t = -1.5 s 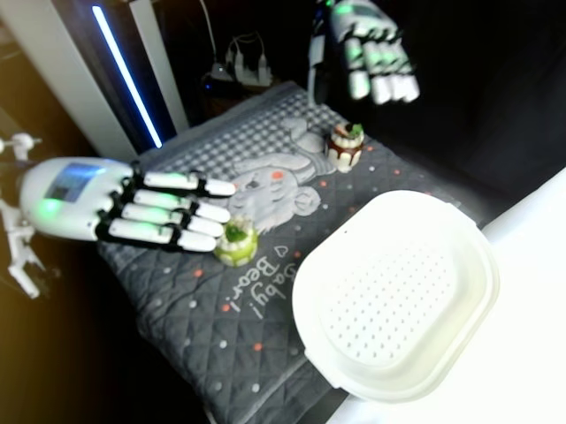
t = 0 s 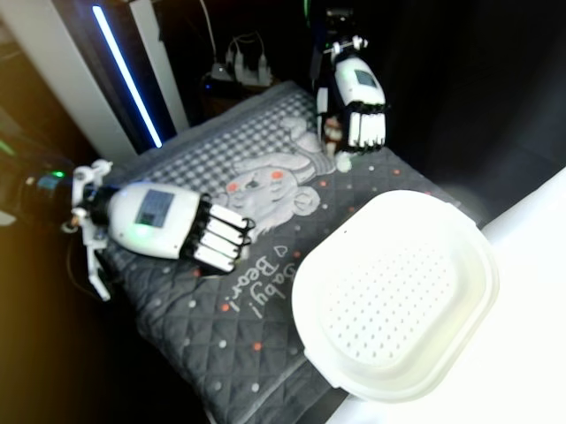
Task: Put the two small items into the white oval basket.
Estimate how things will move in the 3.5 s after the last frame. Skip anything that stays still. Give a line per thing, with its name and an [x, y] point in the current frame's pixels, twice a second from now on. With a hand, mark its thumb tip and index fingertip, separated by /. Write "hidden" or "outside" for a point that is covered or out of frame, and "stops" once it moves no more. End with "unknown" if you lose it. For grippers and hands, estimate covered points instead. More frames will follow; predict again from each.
green toy cake: hidden hidden hidden hidden [356, 272] [351, 277] [347, 282] [343, 285]
chocolate toy cake: [342, 139] [339, 121] [378, 103] [419, 170] [417, 212] [417, 224] [418, 237] [418, 246]
left robot hand: [221, 269]/[228, 264] [200, 269]/[202, 261] [230, 255]/[241, 246] [329, 277]/[343, 274] [349, 278]/[388, 306] outside outside outside
right robot hand: [322, 152]/[347, 155] [320, 139]/[338, 139] [359, 131]/[375, 129] [394, 193]/[429, 196] [374, 221]/[469, 267] outside outside outside

